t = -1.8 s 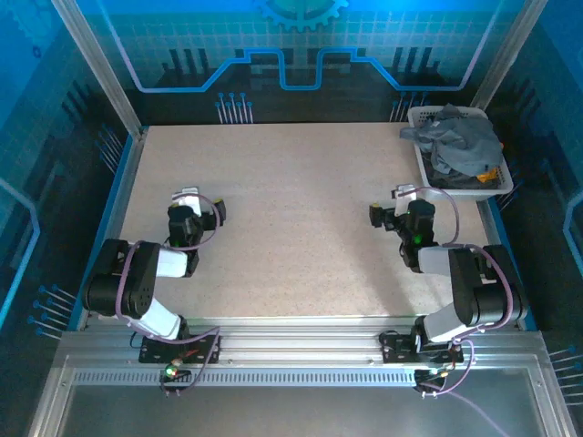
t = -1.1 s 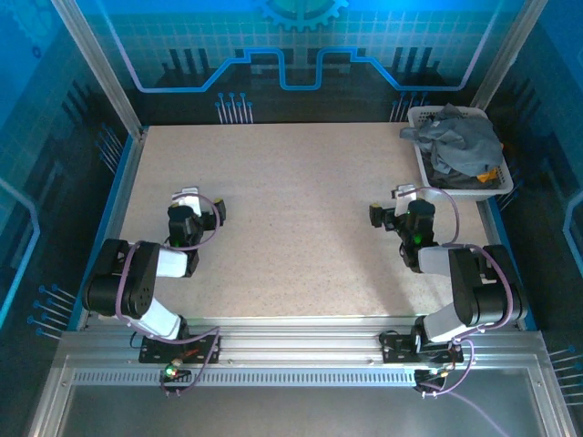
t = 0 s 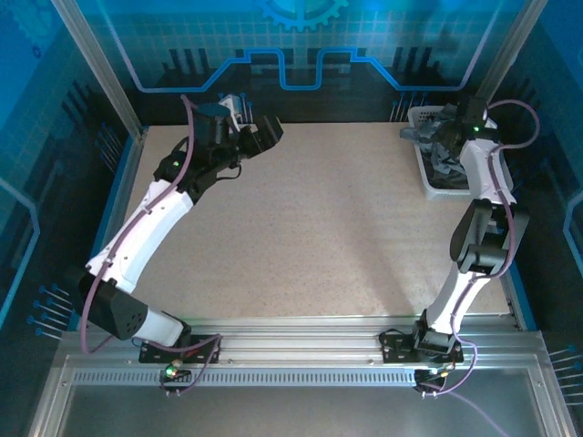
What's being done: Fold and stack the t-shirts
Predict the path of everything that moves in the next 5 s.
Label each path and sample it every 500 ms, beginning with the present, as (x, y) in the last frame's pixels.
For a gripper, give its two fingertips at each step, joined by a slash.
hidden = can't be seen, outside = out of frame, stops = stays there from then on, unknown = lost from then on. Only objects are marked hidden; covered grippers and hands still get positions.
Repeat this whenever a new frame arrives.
grey-blue t-shirt: (457, 142) (455, 141) (373, 178) (292, 214) (269, 224) (266, 225) (269, 216) (273, 206) (277, 187) (282, 178) (292, 200)
robot's left gripper: (251, 140)/(276, 127) (253, 151)/(270, 141) (252, 160)/(269, 149) (214, 159)/(236, 147) (215, 235)/(233, 224) (204, 263)/(224, 247) (212, 252)/(212, 252) (201, 194)/(201, 193) (182, 144)/(182, 144) (156, 133)/(156, 133) (200, 171)/(200, 171)
robot's right gripper: (445, 140)/(468, 161) (459, 157)/(459, 157) (433, 87)/(433, 87) (273, 145)/(286, 143) (312, 220)/(329, 220) (308, 259)/(326, 256) (290, 271)/(292, 271) (314, 205)/(314, 205) (349, 146)/(349, 146) (387, 123)/(388, 123) (345, 157)/(360, 160)

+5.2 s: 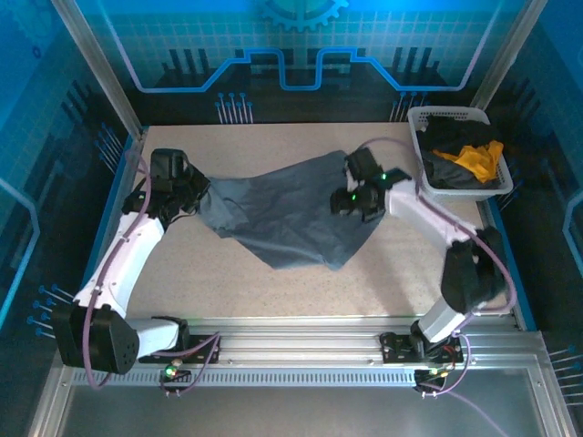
grey-blue t-shirt: (296, 209) (296, 209) (294, 204) (289, 194) (276, 171) (271, 158) (290, 186) (294, 195) (298, 204) (300, 200) (301, 197)
robot's left gripper: (204, 183)/(204, 183) (204, 184)/(205, 184) (199, 175)/(199, 175) (193, 148)/(193, 148) (168, 109)/(168, 109) (144, 6)/(144, 5) (233, 128)/(242, 113) (225, 187)/(232, 178) (236, 200)/(242, 194) (227, 173)/(238, 163) (204, 232)/(217, 220)
robot's right gripper: (336, 207)/(352, 207) (301, 274)/(317, 261) (306, 248)/(307, 248) (330, 203)/(330, 203) (372, 130)/(372, 130) (392, 84)/(392, 84) (361, 138)/(374, 144) (348, 208)/(359, 211) (343, 217)/(353, 220) (340, 188)/(353, 191) (377, 214)/(391, 221)

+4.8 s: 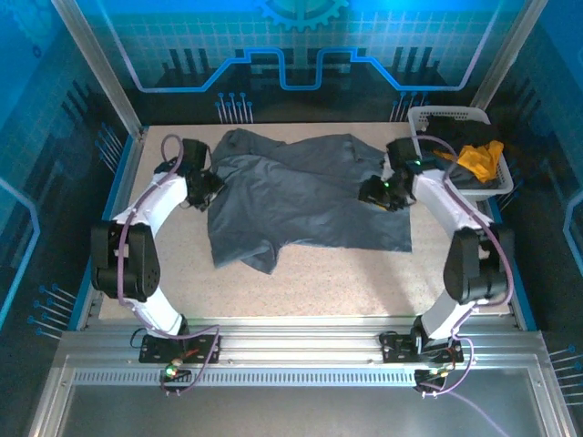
grey-blue t-shirt: (301, 197) (301, 197) (301, 197) (301, 197) (296, 191) (293, 171) (291, 151) (288, 130) (288, 156) (287, 185) (287, 193)
robot's left gripper: (210, 202)/(221, 191) (207, 235)/(218, 225) (214, 222)/(214, 222) (215, 216)/(216, 216) (215, 189)/(215, 189) (173, 101)/(173, 101) (123, 41)/(123, 41) (160, 43)/(160, 43) (142, 91)/(142, 90) (202, 225)/(209, 209) (216, 222)/(222, 211)
robot's right gripper: (362, 200)/(375, 205) (380, 217)/(395, 225) (403, 237)/(415, 249) (400, 240)/(409, 250) (390, 207)/(390, 207) (418, 92)/(418, 92) (444, 59)/(445, 59) (411, 40)/(411, 40) (432, 81)/(432, 81) (386, 197)/(399, 205) (365, 212)/(375, 216)

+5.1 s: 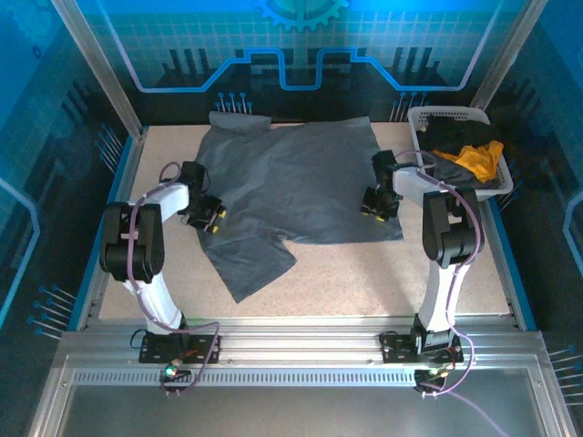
grey-blue t-shirt: (287, 194) (283, 204) (283, 204) (283, 205) (283, 205) (283, 207) (284, 212) (291, 224) (292, 205) stops
robot's left gripper: (216, 227)/(222, 218) (210, 247)/(214, 238) (213, 254)/(224, 240) (227, 312)/(241, 298) (234, 297)/(234, 296) (223, 303)/(223, 303) (213, 313)/(214, 313) (212, 292)/(212, 292) (223, 208)/(223, 208) (218, 197)/(218, 197) (211, 207)/(220, 194)
robot's right gripper: (367, 213)/(376, 217) (377, 240)/(389, 244) (378, 232)/(393, 237) (372, 243)/(392, 251) (396, 256)/(411, 268) (401, 260)/(406, 264) (404, 259)/(404, 259) (414, 272)/(414, 272) (405, 222)/(405, 222) (399, 215)/(400, 215) (395, 209)/(407, 217)

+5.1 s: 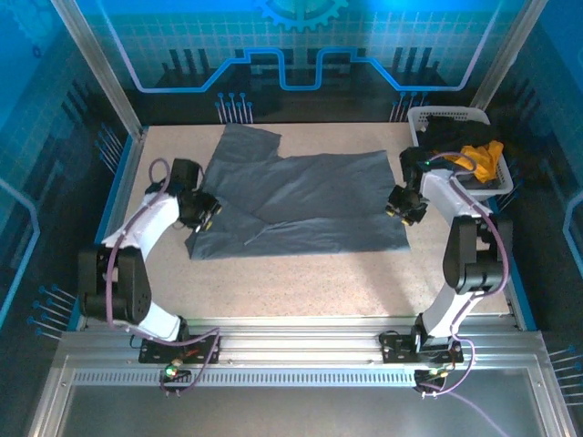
grey-blue t-shirt: (292, 201) (292, 201) (289, 213) (287, 222) stops
robot's left gripper: (210, 221)/(217, 212) (213, 248)/(217, 241) (198, 269)/(206, 256) (225, 272)/(231, 257) (235, 267)/(238, 260) (245, 232)/(245, 231) (263, 224)/(263, 224) (260, 217)/(260, 217) (267, 210)/(268, 210) (262, 220)/(279, 216) (215, 249)/(221, 243)
robot's right gripper: (393, 214)/(402, 220) (383, 239)/(390, 242) (376, 261)/(391, 268) (346, 226)/(364, 232) (346, 227)/(363, 232) (347, 228)/(364, 233) (351, 226)/(367, 232) (350, 228)/(366, 234) (350, 228)/(366, 234) (354, 233)/(369, 240) (367, 254)/(379, 260)

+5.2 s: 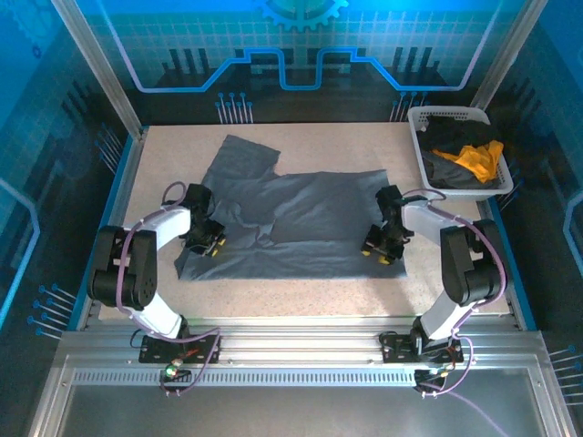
grey-blue t-shirt: (287, 222) (278, 240) stops
robot's left gripper: (215, 252)/(220, 246) (202, 272)/(207, 263) (244, 227)/(255, 221) (260, 240)/(272, 239) (260, 238)/(265, 239) (269, 234)/(269, 234) (262, 224)/(279, 225) (209, 158)/(216, 152) (213, 155)/(222, 147) (231, 162)/(234, 160) (225, 165)/(225, 164)
robot's right gripper: (367, 254)/(379, 260) (364, 277)/(379, 283) (329, 222)/(345, 227) (327, 219)/(342, 225) (328, 219)/(342, 225) (327, 220)/(341, 226) (330, 217)/(344, 224) (341, 176)/(354, 182) (337, 189)/(351, 195) (336, 178)/(348, 184) (360, 176)/(372, 181)

